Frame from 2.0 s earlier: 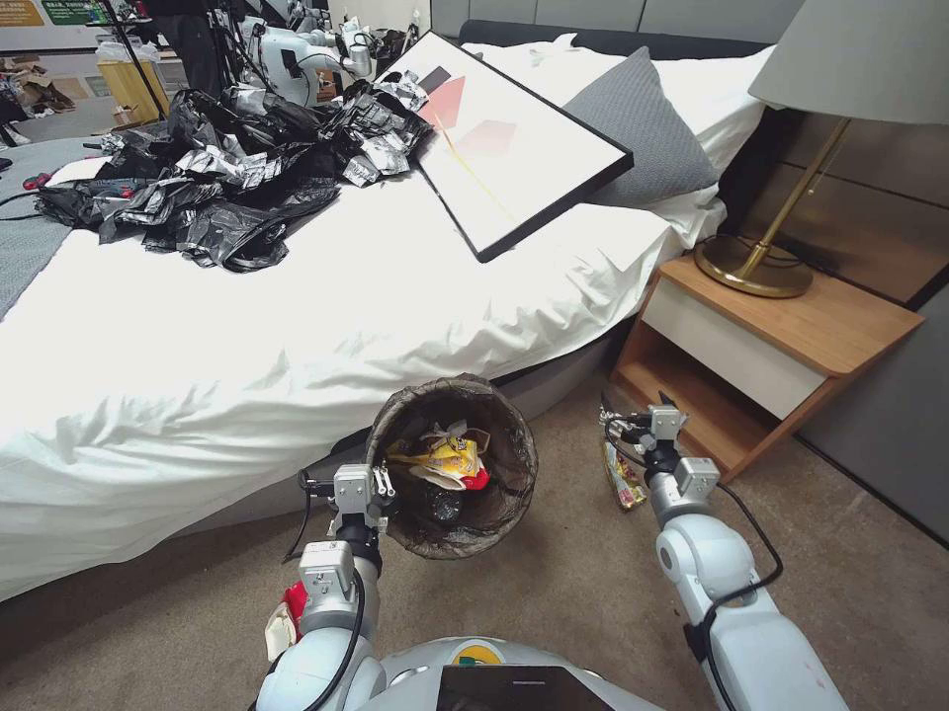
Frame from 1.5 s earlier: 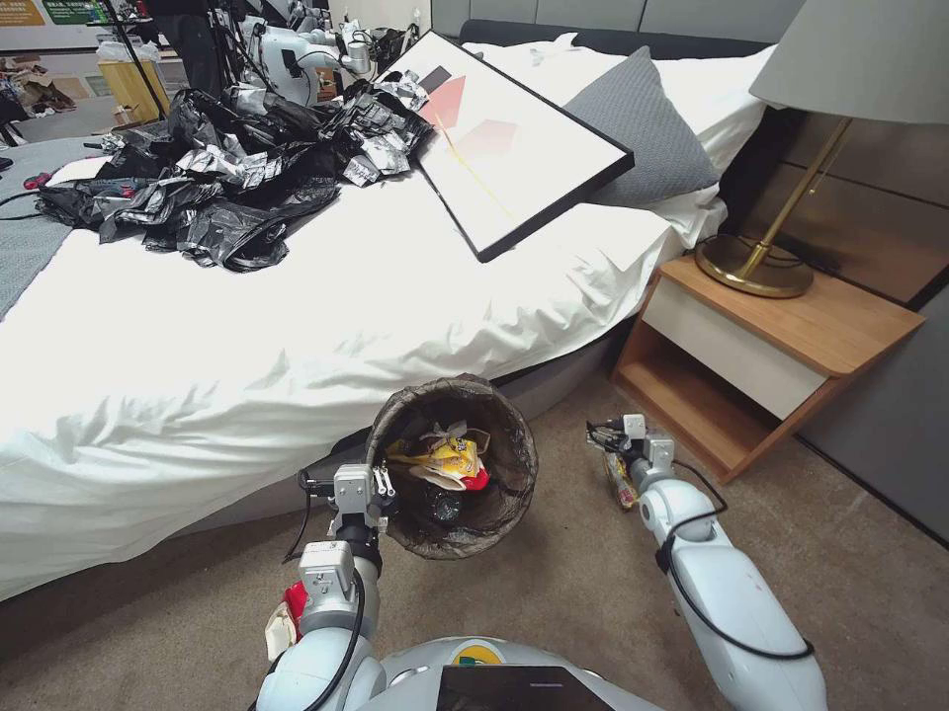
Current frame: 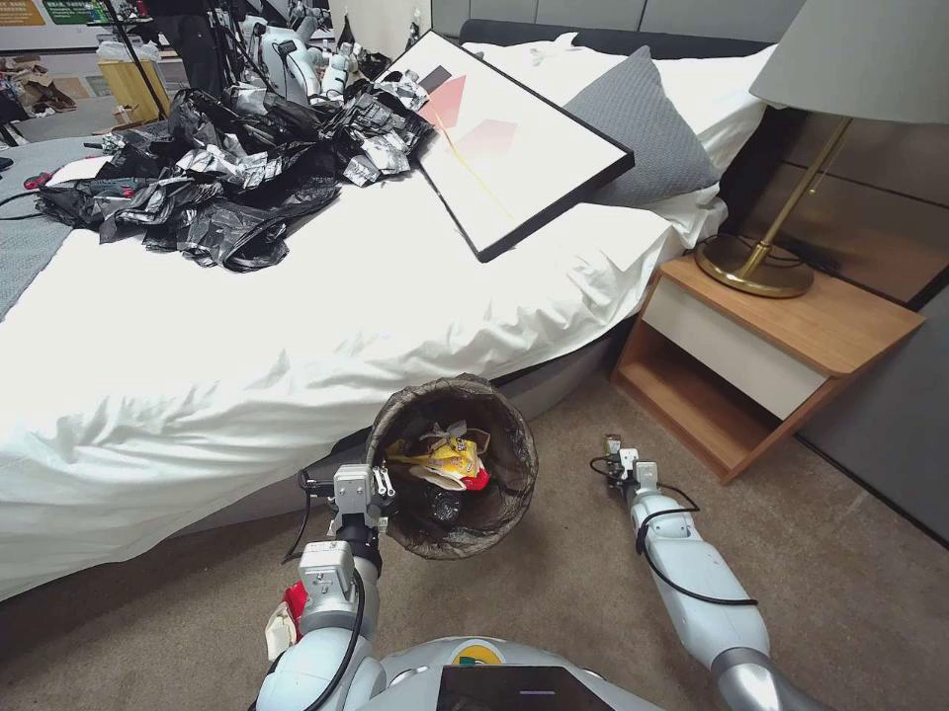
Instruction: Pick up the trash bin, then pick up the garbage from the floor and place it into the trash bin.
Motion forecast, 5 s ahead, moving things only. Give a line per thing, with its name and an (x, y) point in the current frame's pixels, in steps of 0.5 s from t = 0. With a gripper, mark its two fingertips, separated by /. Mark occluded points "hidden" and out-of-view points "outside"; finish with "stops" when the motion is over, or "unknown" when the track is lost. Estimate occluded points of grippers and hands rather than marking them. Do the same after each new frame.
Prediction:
yellow and silver snack bag: (621, 470) (618, 465) (618, 465) (618, 465) (618, 465) (620, 466) (621, 467) (610, 433) (547, 377) (461, 401) (434, 450)
robot's right gripper: (624, 461)/(612, 461) (617, 459)/(617, 459) (618, 455)/(618, 455) (617, 447)/(614, 447) (632, 452)/(603, 453) (625, 460)/(609, 461) (622, 464)/(622, 464) (617, 444)/(617, 444) (552, 335)/(552, 335) (435, 426)/(435, 426) (425, 464)/(425, 464)

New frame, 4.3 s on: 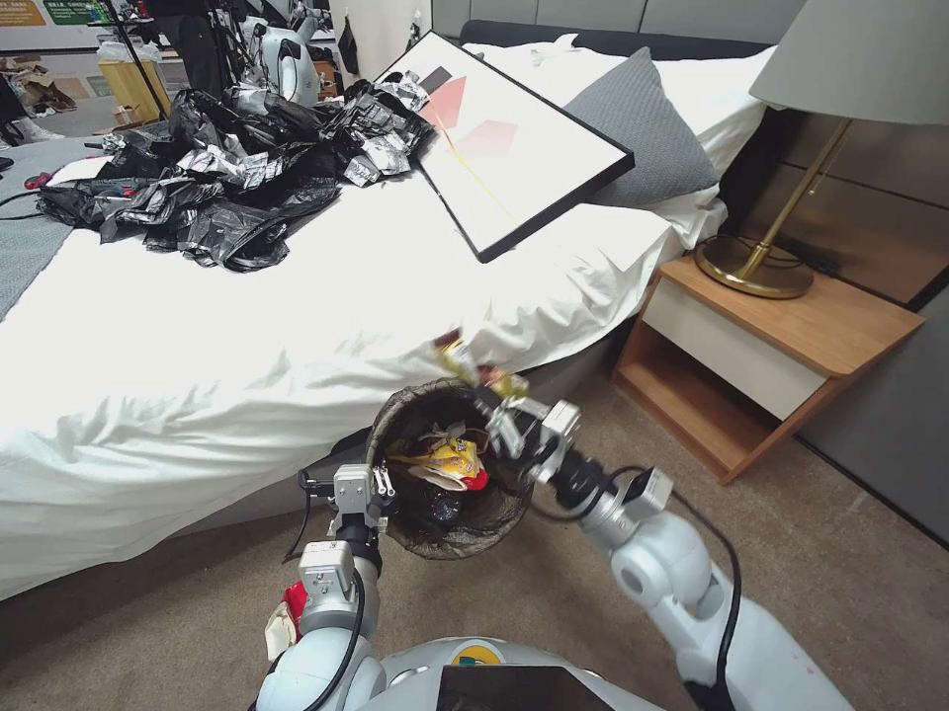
yellow and silver snack bag: (479, 370) (434, 447) (434, 453) (426, 492) (432, 506) stops
crushed red and white paper cup: (292, 621) (292, 621) (292, 621) (292, 621) (292, 621) (292, 621) (293, 619) (303, 590) (322, 538) (329, 521) hidden
robot's right gripper: (472, 379)/(472, 379) (424, 461)/(424, 461) (438, 455)/(426, 469) (456, 440)/(421, 480) (519, 365)/(464, 400) (652, 369)/(583, 377) (653, 381)/(587, 386) (653, 377)/(586, 382) (654, 371)/(588, 376) (655, 366)/(588, 372) (656, 363)/(588, 371)

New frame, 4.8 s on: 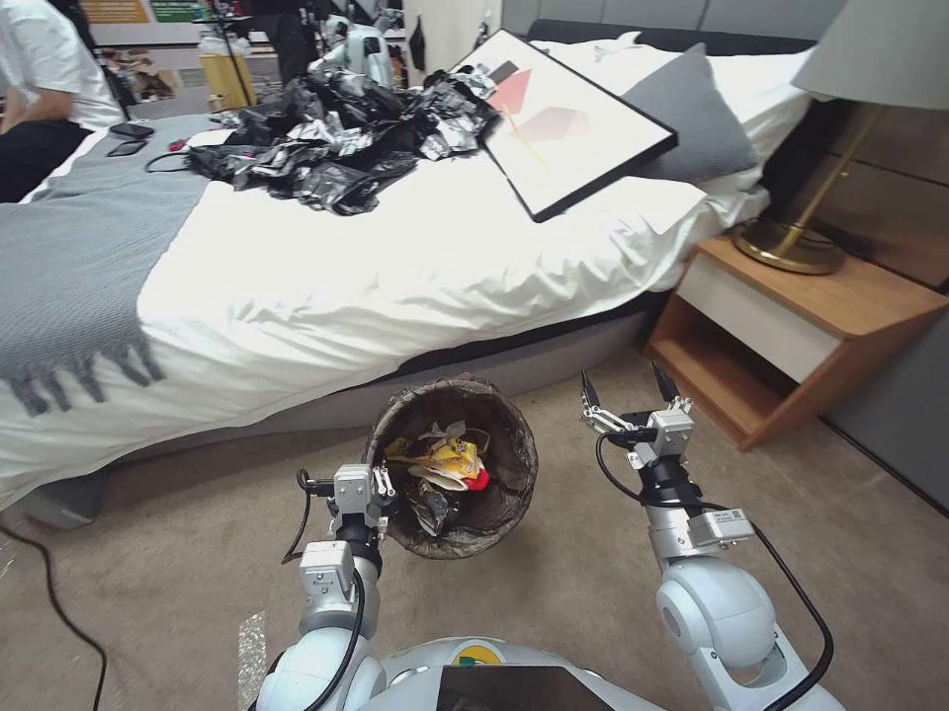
small red candy wrapper: hidden (540, 462) (596, 477) hidden hidden (657, 512) stops
robot's right gripper: (655, 365)/(588, 372) (655, 362)/(587, 371) (653, 361)/(586, 370) (653, 365)/(587, 373) (663, 376)/(598, 381) (676, 473)/(622, 469) (690, 506)/(638, 501) (694, 506)/(644, 502) (688, 511)/(642, 507) (686, 520)/(645, 516) (683, 526)/(651, 523)

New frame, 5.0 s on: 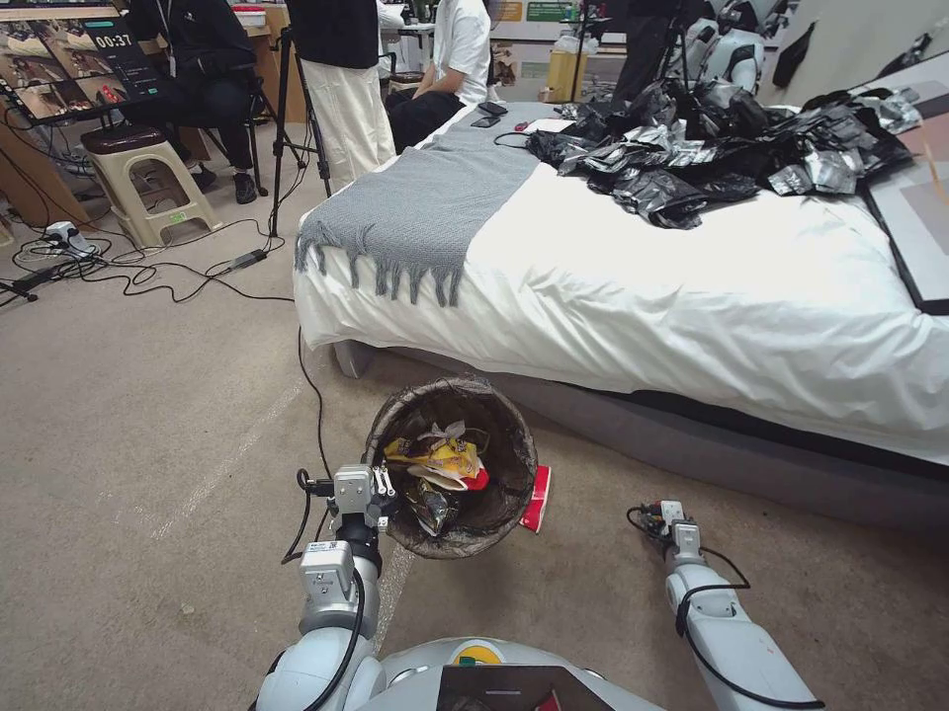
small red candy wrapper: (657, 515) (669, 523) (670, 523) (606, 450) (530, 409) (454, 446) (451, 464) (461, 462) stops
crushed red and white paper cup: (525, 498) (523, 496) (523, 496) (523, 496) (522, 496) hidden hidden (522, 496) (524, 497) (526, 498) (550, 506)
robot's right gripper: (683, 526)/(651, 523) (677, 533)/(674, 533) (678, 531)/(678, 531) (624, 438)/(624, 438) (515, 397)/(515, 397) (451, 447)/(449, 450) (467, 434)/(443, 465) (495, 395)/(449, 447) (654, 360)/(584, 372) (657, 391)/(591, 397) (655, 387)/(590, 395)

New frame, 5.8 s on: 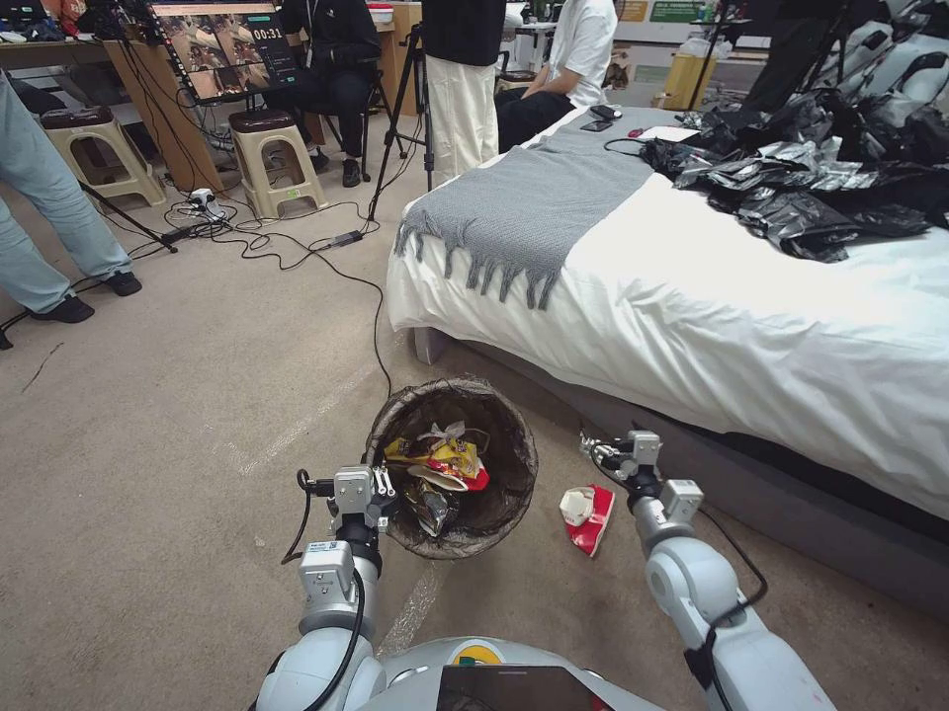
crushed red and white paper cup: (587, 518) (587, 518) (587, 518) (588, 518) (590, 517) (592, 515) (582, 467) (533, 388) (479, 382) (469, 402) (465, 413)
robot's right gripper: (643, 404)/(588, 405) (615, 467)/(571, 463) (604, 486)/(563, 483) (598, 493)/(568, 491) (590, 497)/(578, 496) (592, 495)/(586, 495) (592, 487)/(588, 487) (537, 346)/(537, 347) (446, 394)/(445, 394) (445, 408)/(440, 413) (454, 404)/(430, 426)

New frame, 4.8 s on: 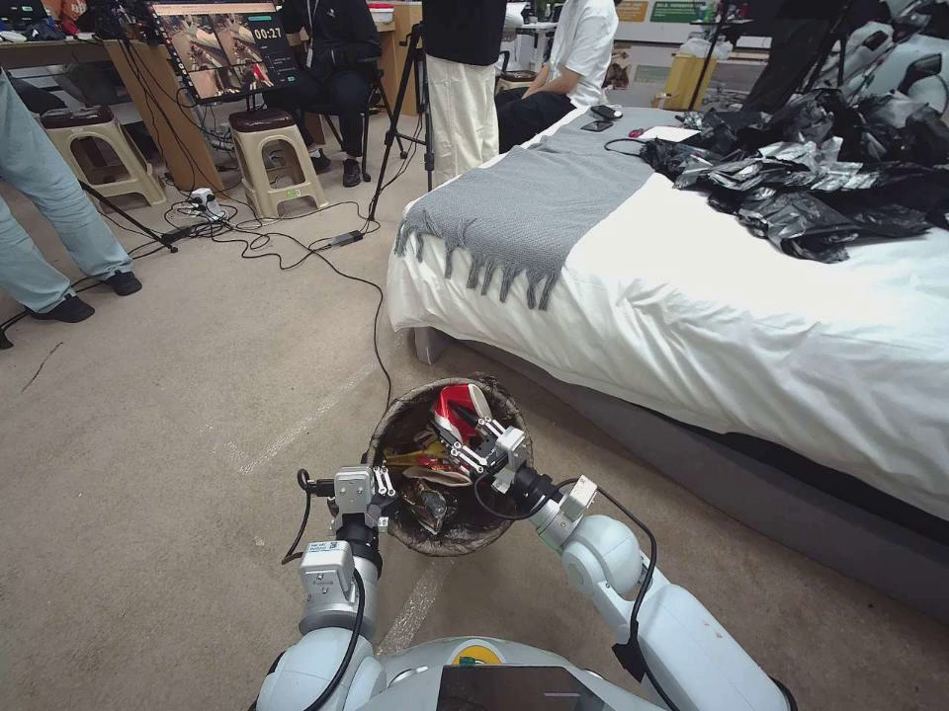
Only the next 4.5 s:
crushed red and white paper cup: (463, 413) (469, 413) (463, 437) (448, 444) stops
robot's right gripper: (450, 406)/(433, 421) (463, 402)/(425, 437) (464, 409)/(421, 457) (462, 420)/(425, 481) (599, 348)/(535, 367) (640, 396)/(573, 402) (637, 390)/(572, 397) (640, 387)/(575, 394) (636, 388)/(571, 395) (633, 384)/(569, 393)

